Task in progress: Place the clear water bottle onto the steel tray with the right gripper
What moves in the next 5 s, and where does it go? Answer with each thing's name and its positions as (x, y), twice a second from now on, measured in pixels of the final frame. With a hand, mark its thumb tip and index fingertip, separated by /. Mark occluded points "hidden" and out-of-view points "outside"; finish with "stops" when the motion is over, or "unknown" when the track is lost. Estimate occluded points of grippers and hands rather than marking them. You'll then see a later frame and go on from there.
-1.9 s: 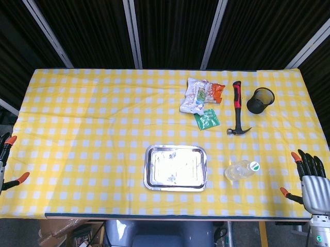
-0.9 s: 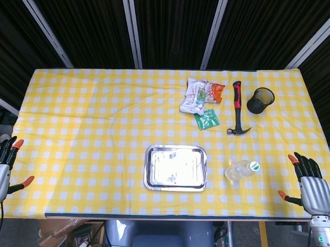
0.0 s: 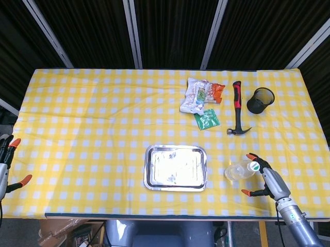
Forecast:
clear water bottle: (240, 170) (240, 170) (238, 171) (240, 169) (234, 169) (216, 170) (208, 167) (218, 153) (216, 153) (210, 169) (231, 154)
left hand: (31, 175)/(21, 139) (32, 175)/(21, 139) (31, 175)/(20, 139) (32, 176)/(21, 139) (31, 176)/(19, 139) (29, 175)/(15, 139) (27, 175)/(13, 138) stops
right hand: (242, 190)/(246, 155) (232, 182)/(239, 150) (225, 181)/(229, 160) (226, 174)/(229, 160) (220, 172)/(222, 162) (204, 175)/(205, 164) (196, 173)/(198, 162) (204, 160)/(206, 148) (202, 161)/(204, 150) (197, 177)/(198, 167) (215, 161)/(217, 150)

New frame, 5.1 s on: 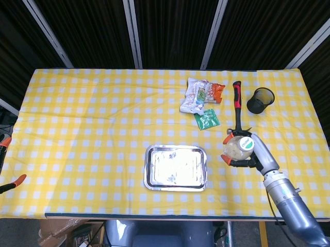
clear water bottle: (238, 148) (238, 157) (216, 171) (195, 169) (184, 169) (232, 160) (239, 163) (211, 167) (236, 163) (237, 169) (198, 170)
right hand: (221, 155)/(223, 143) (222, 166)/(223, 154) (203, 179)/(204, 169) (182, 177)/(183, 165) (171, 176)/(173, 164) (217, 164)/(221, 153) (225, 167)/(227, 157) (199, 173)/(200, 163) (222, 168)/(225, 159) (223, 174)/(225, 165) (185, 176)/(187, 167)

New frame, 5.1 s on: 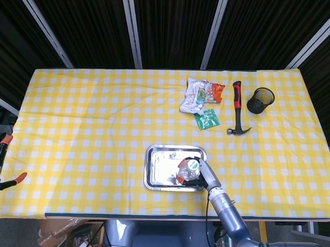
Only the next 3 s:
clear water bottle: (189, 170) (185, 164) (182, 170) (180, 171) (182, 173) (191, 171) (196, 177)
right hand: (177, 177)/(178, 167) (174, 169)/(178, 159) (172, 175)/(175, 165) (170, 178)/(174, 164) (173, 185)/(180, 153) (200, 180)/(208, 147) (233, 194)/(235, 160)

